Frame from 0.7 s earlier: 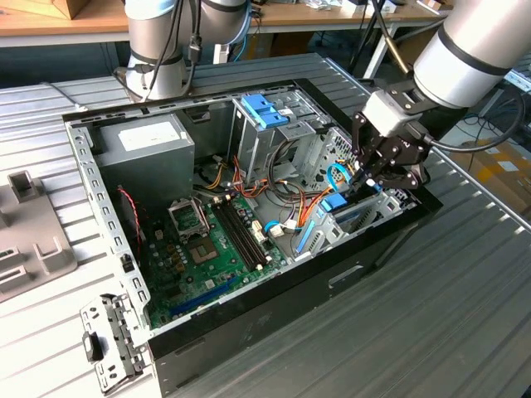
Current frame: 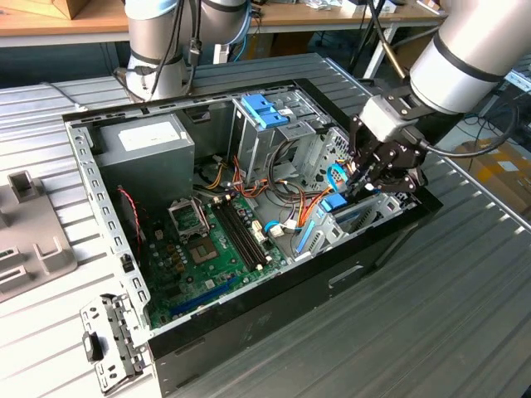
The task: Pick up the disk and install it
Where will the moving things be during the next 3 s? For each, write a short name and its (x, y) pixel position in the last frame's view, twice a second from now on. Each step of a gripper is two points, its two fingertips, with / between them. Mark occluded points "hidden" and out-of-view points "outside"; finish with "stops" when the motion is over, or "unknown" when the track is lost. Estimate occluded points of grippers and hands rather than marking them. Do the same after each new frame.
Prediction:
gripper: (360, 182)/(363, 185) (362, 179)/(362, 180) (361, 182)/(361, 182) (361, 183)/(362, 183) (364, 180)/(364, 180) (369, 176)/(369, 176) (375, 173)/(375, 173)

